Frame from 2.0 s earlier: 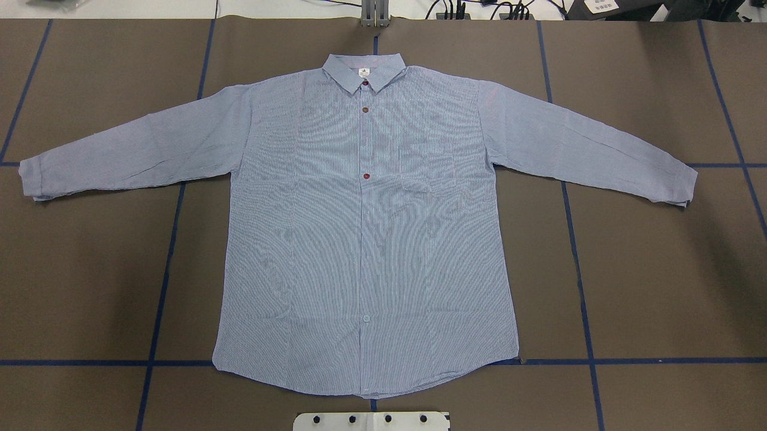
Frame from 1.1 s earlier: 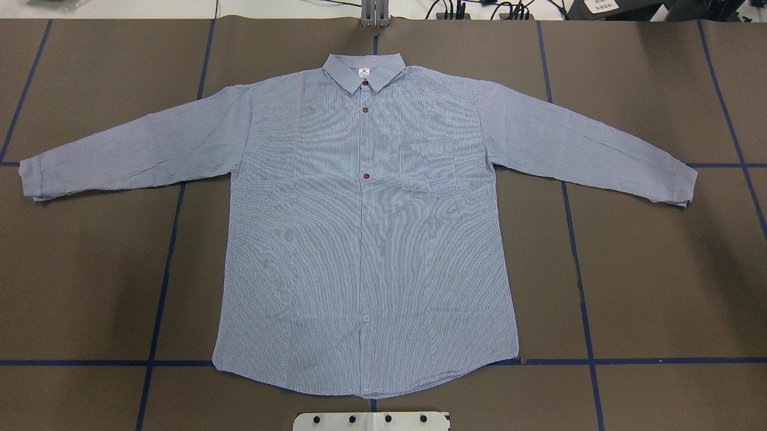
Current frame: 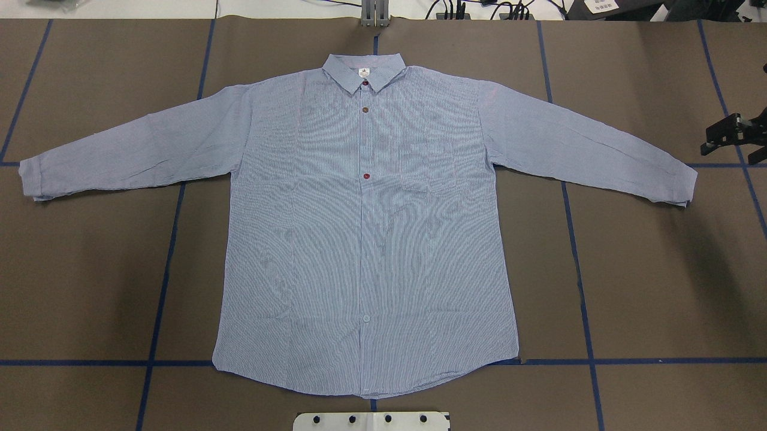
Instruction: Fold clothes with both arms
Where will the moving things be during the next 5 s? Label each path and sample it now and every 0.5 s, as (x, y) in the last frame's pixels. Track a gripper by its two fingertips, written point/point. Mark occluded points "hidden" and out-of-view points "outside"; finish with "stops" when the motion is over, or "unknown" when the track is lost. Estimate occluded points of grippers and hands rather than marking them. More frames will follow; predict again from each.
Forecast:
light blue striped shirt: (362, 215) (362, 215) (362, 215) (362, 215) (362, 215) (362, 215) (360, 216) (350, 217) (340, 218) (333, 219) (332, 219)
robot's right gripper: (703, 152)/(747, 160) (692, 158)/(730, 175) (676, 168)/(711, 186) (671, 181)/(707, 198) (671, 187)/(704, 203) (678, 196)/(691, 202) (673, 184)/(673, 184) (599, 137)/(599, 137) (430, 121)/(431, 122) (321, 117)/(322, 118) (281, 131)/(281, 132)

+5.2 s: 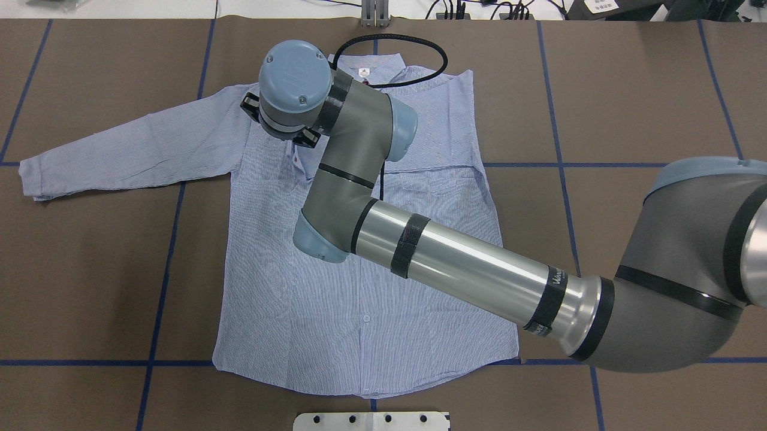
light blue striped shirt: (332, 219) (332, 219) (332, 219) (332, 219) (332, 219) (332, 219) (334, 219) (343, 221) (354, 226) (364, 230) (364, 231)
robot's left gripper: outside outside outside/(33, 164) (3, 184)/(37, 178) (15, 183)/(41, 179) (30, 180)/(34, 180) (53, 156)/(53, 156) (136, 101)/(136, 101) (288, 105)/(288, 105) (390, 105)/(390, 105) (430, 127)/(430, 127)
robot's right gripper: (274, 130)/(282, 135) (259, 121)/(297, 144) (310, 102)/(348, 128) (326, 100)/(363, 126) (326, 101)/(363, 128) (327, 102)/(363, 128) (350, 104)/(386, 131) (440, 104)/(477, 127) (507, 110)/(544, 130) (533, 113)/(572, 129) (544, 115)/(582, 132)

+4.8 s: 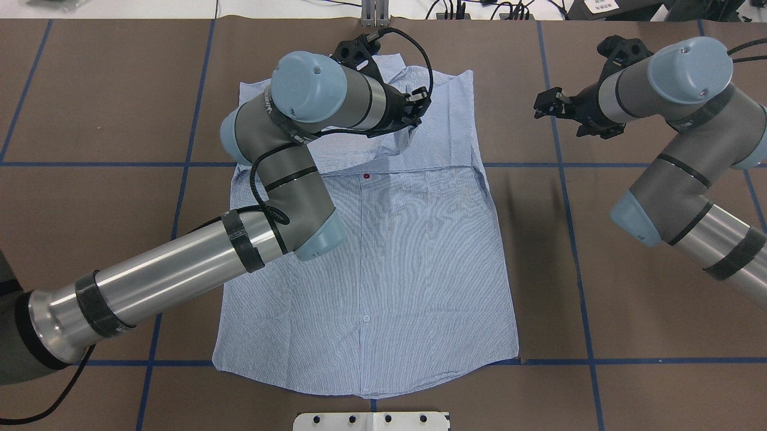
robot's left gripper: (418, 121)/(418, 121) (437, 135)/(438, 135) (429, 141)/(464, 124) (376, 160)/(419, 140) (333, 175)/(370, 158) (323, 185)/(359, 169) (318, 188)/(354, 172) stops
robot's right gripper: (538, 114)/(577, 131) (550, 116)/(588, 133) (546, 123)/(585, 141) (511, 187)/(547, 213) (513, 291)/(551, 318) (499, 347)/(537, 372) (492, 349)/(525, 370) (496, 345)/(526, 365) (499, 344)/(525, 360) (504, 347)/(517, 355) (509, 350)/(509, 351)

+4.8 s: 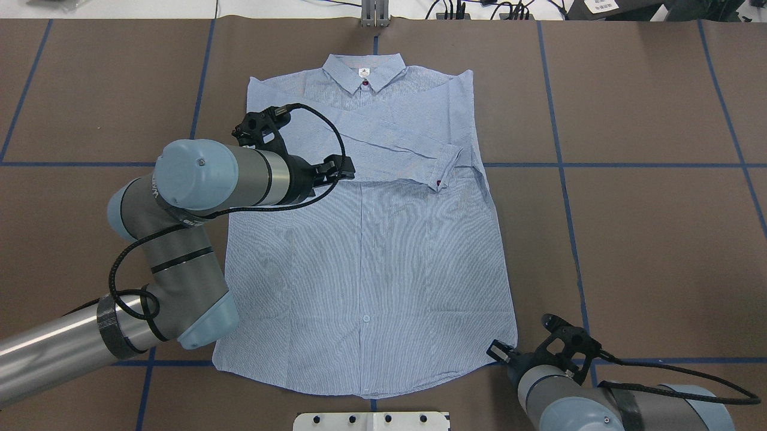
robot's left gripper: (315, 190)/(351, 174) (289, 215)/(325, 199) (237, 276)/(274, 260) (221, 313)/(257, 296) (207, 334)/(244, 318) (202, 352)/(238, 336) (208, 361)/(235, 348) (213, 363)/(232, 354) (219, 357)/(219, 356) (208, 362)/(209, 361) (221, 340)/(222, 340)
robot's right gripper: (510, 351)/(510, 352) (508, 347)/(508, 348) (507, 346)/(508, 347) (506, 347)/(507, 347) (501, 347)/(502, 347) (500, 347)/(501, 347) (499, 347)/(499, 348) (498, 347)/(498, 348) (498, 347)/(499, 348) (498, 344)/(498, 345) (493, 318)/(494, 318)

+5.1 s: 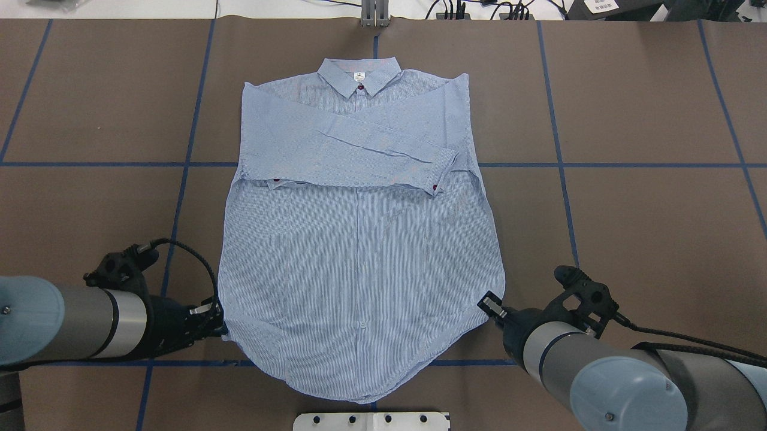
light blue striped shirt: (360, 233) (358, 202) (357, 171) (358, 158) (358, 152) (360, 146) stops
robot's left gripper: (223, 328)/(224, 327) (223, 238)/(223, 237) (207, 180)/(207, 179) (215, 148)/(215, 148) (223, 112)/(224, 111) (228, 93)/(228, 93) (232, 85)/(232, 85) (235, 82)/(235, 82) (231, 88)/(238, 82) stops
robot's right gripper: (492, 308)/(492, 308) (497, 243)/(497, 244) (501, 187)/(502, 188) (494, 152)/(494, 153) (504, 116)/(504, 117) (494, 93)/(494, 93) (482, 88)/(482, 89) (482, 98)/(482, 99) (484, 96)/(484, 97) (477, 77)/(480, 81) (470, 40)/(485, 76)

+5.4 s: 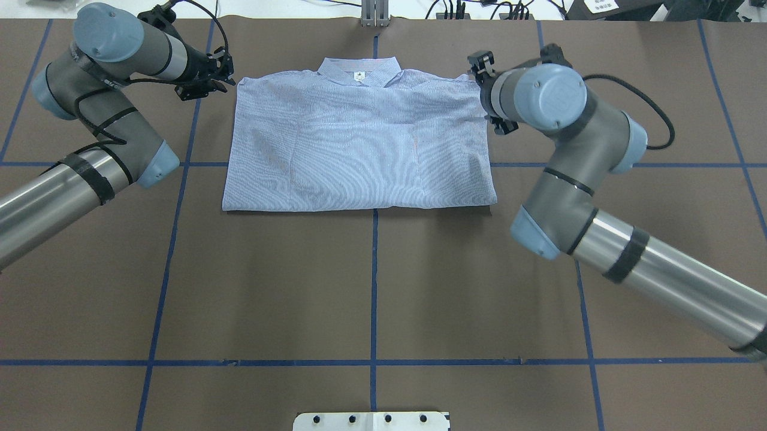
light blue striped shirt: (360, 140) (360, 140) (360, 140) (360, 140) (360, 141) (376, 153) (395, 197) (414, 242) (425, 271) stops
robot's left gripper: (226, 90)/(233, 83) (222, 92)/(229, 86) (222, 93)/(230, 86) (222, 94)/(230, 87) (219, 98)/(227, 91) (220, 97)/(228, 91) (228, 98)/(236, 92) (234, 132)/(243, 124) (242, 199)/(258, 184) (258, 237)/(275, 220) (262, 244)/(278, 229)
robot's right gripper: (473, 76)/(488, 116) (475, 150)/(493, 188) (478, 174)/(497, 210) (477, 181)/(494, 212) (483, 194)/(484, 197) (499, 213)/(499, 213) (495, 312)/(496, 313) (495, 396)/(503, 405) (489, 331)/(525, 372) (487, 286)/(523, 331) (488, 285)/(523, 329)

